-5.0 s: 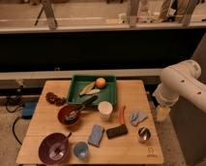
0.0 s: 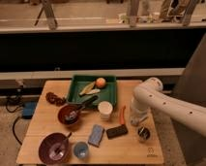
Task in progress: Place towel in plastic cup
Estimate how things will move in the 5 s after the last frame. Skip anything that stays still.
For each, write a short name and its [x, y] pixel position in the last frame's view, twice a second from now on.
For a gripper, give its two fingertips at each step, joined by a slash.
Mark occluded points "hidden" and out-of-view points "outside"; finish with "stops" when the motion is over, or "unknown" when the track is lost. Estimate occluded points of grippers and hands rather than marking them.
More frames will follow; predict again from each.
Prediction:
crumpled blue towel: [138, 118] [138, 118] [138, 118] [137, 118] [137, 118] [136, 118] [136, 118] [136, 118] [135, 117] [135, 116] [134, 114]
robot's right gripper: [134, 122]/[130, 114] [130, 119]/[128, 116] [129, 122]/[124, 115] [140, 121]/[127, 103] [141, 122]/[130, 104] [141, 123]/[130, 105] [141, 124]/[131, 106] [142, 125]/[132, 108] [138, 121]/[133, 112] [137, 115]/[136, 114] [137, 113]/[136, 112]

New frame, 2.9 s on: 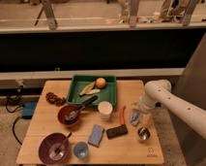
crumpled blue towel: [136, 118] [136, 118] [135, 117] [135, 116] [134, 115] [132, 113] [128, 115] [124, 118] [120, 121] [116, 123] [111, 126]
robot's right gripper: [141, 124]/[131, 106] [141, 125]/[131, 108] [139, 122]/[132, 111] [136, 116]/[135, 114] [137, 114]/[137, 112] [135, 111]/[135, 110] [132, 113]/[131, 112] [130, 116]/[129, 115] [125, 120]/[124, 119] [120, 121]/[119, 120] [114, 123]/[113, 122]

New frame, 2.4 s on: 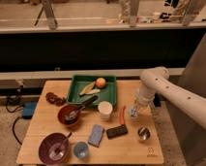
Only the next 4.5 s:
crumpled blue towel: [133, 112] [129, 115] [125, 117] [120, 120] [116, 123] [112, 125] [108, 128] [104, 131] [100, 133] [96, 136]
robot's right gripper: [136, 111]/[135, 110] [133, 113]/[132, 112] [131, 115]/[130, 114] [126, 119]/[125, 118] [121, 121]/[120, 120] [115, 123]/[114, 122] [110, 125]/[109, 124] [104, 128]/[103, 127] [100, 130]/[99, 130] [95, 133]/[94, 132]

